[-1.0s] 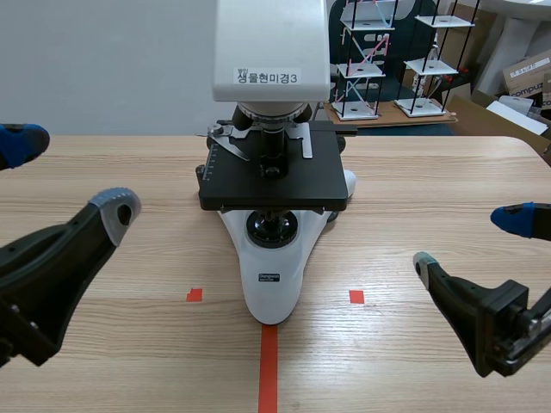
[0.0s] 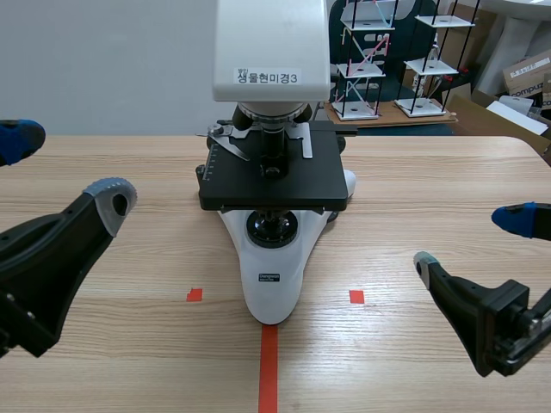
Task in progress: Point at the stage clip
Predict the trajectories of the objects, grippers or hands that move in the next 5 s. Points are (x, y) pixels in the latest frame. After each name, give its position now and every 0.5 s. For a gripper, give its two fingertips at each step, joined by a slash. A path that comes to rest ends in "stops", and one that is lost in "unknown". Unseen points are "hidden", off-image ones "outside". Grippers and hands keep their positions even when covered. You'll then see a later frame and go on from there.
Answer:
left gripper: (40, 134)/(127, 188) (40, 134)/(127, 188) (40, 134)/(127, 188) (40, 134)/(127, 188) (40, 134)/(127, 188) (40, 134)/(127, 188) (40, 134)/(127, 188) (64, 145)/(87, 162) (103, 112)/(109, 118) (158, 117)/(163, 123) (167, 116)/(172, 122)

